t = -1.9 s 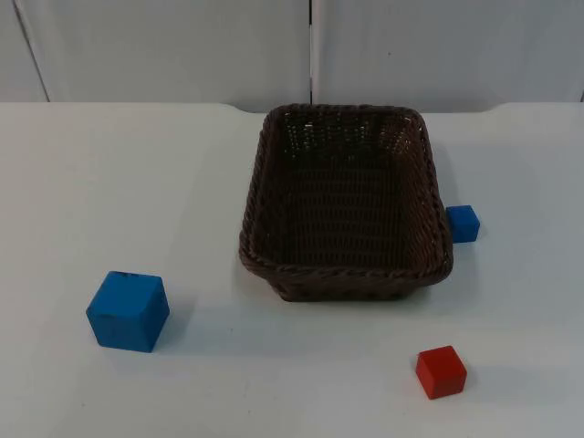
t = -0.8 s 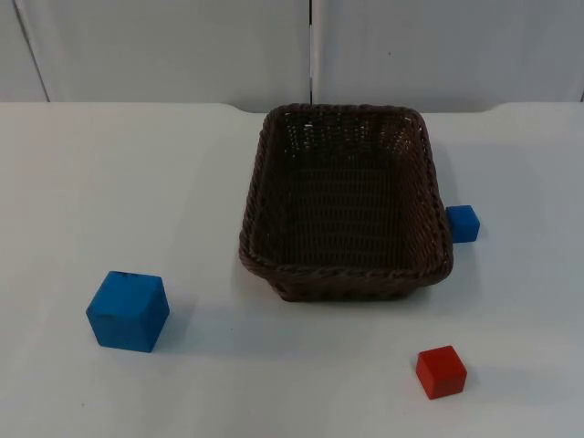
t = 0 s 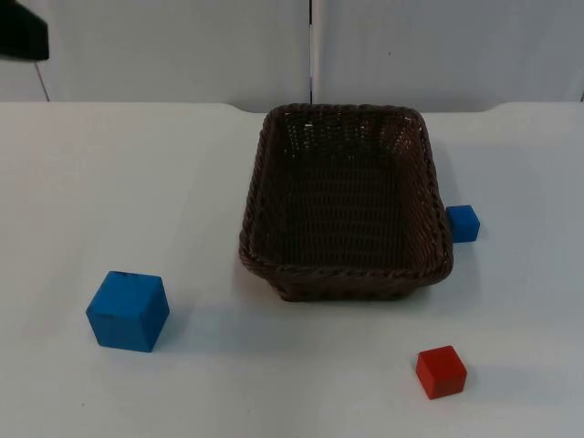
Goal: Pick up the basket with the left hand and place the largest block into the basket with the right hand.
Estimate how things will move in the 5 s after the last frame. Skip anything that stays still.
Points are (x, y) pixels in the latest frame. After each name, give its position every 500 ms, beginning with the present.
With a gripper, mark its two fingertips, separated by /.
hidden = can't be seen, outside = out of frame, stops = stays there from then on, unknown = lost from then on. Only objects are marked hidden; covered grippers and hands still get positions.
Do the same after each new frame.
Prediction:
dark brown wicker basket: (346, 201) (346, 201) (346, 201) (346, 201) (346, 201) (346, 201) (344, 203) (339, 209) (347, 172) (322, 104) (296, 67)
robot's left gripper: outside/(29, 36) (30, 20)/(124, 7) (134, 87)/(212, 75) (168, 140)/(238, 125) (218, 177)/(287, 176) (233, 216)/(300, 210) (236, 233)/(302, 225) (269, 229)/(280, 228) (280, 197)/(290, 195) (256, 124)/(266, 120) (213, 93)/(223, 88)

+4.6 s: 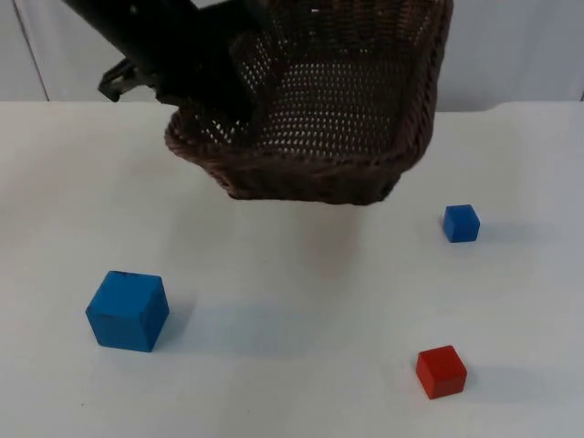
dark brown wicker basket: (316, 89) (291, 62) (266, 34) (253, 24) stops
robot's left gripper: (245, 117)/(256, 112) (210, 81)/(220, 76) (188, 53)/(199, 48) stops
robot's right gripper: outside outside outside outside outside outside outside/(404, 353) outside/(261, 378) outside/(188, 351) (114, 416)/(137, 303) (113, 401)/(124, 298)

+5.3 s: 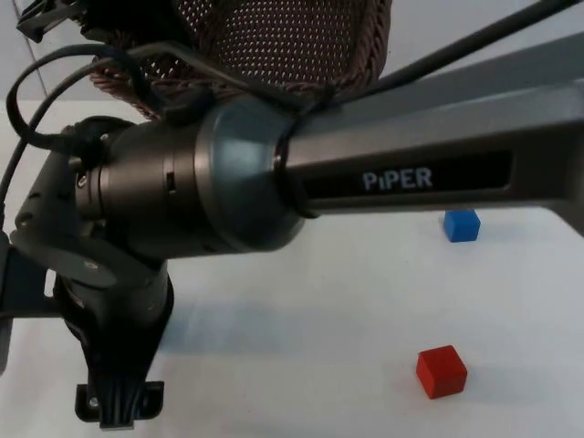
large blue cube: hidden (128, 311) hidden hidden (127, 316) (110, 370) (131, 412) (222, 436) (319, 436) (418, 431) (508, 333)
robot's right gripper: (113, 390)/(121, 290) (83, 373)/(94, 273) (115, 370)/(127, 277) (117, 363)/(125, 306) (112, 336)/(121, 281) (110, 409)/(122, 348) outside/(141, 384) outside/(223, 417) outside/(315, 408) outside/(441, 435) (525, 349)/(541, 277)

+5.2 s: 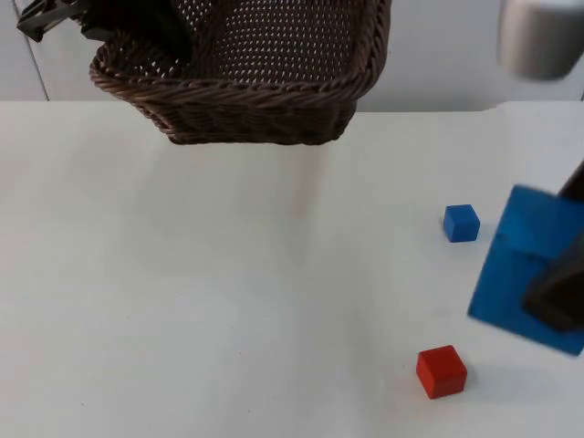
dark brown wicker basket: (252, 26) (252, 26) (252, 26) (252, 26) (251, 25) (251, 24) (251, 24) (250, 25) (251, 30) (254, 50) (256, 70)
large blue cube: (541, 271) (562, 104) hidden hidden hidden hidden hidden hidden (284, 3) (282, 19) (281, 36)
robot's left gripper: (185, 54)/(196, 48) (185, 54)/(196, 48) (185, 54)/(196, 48) (185, 54)/(196, 48) (185, 54)/(196, 48) (185, 52)/(196, 46) (184, 51)/(194, 46) (183, 51)/(194, 46) (183, 51)/(194, 46) (181, 54)/(192, 49) (185, 93)/(195, 89)
robot's right gripper: (560, 296)/(576, 228) outside outside outside outside outside outside outside outside outside outside

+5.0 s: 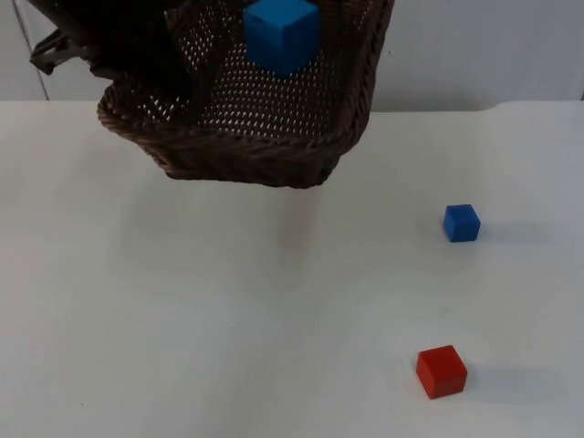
dark brown wicker basket: (256, 70) (262, 122) (291, 172) (312, 199) (314, 205) (314, 205) (323, 207) (329, 208) stops
large blue cube: (281, 36) (283, 88) (310, 137) (327, 164) (328, 171) (328, 172) (336, 173) (340, 174) stops
robot's left gripper: (185, 93)/(195, 89) (192, 142)/(201, 138) (229, 189)/(238, 187) (247, 222)/(257, 220) (226, 228)/(285, 211) (228, 213)/(293, 192) (259, 173)/(331, 153) (237, 154)/(319, 136) (167, 47)/(267, 25) outside outside

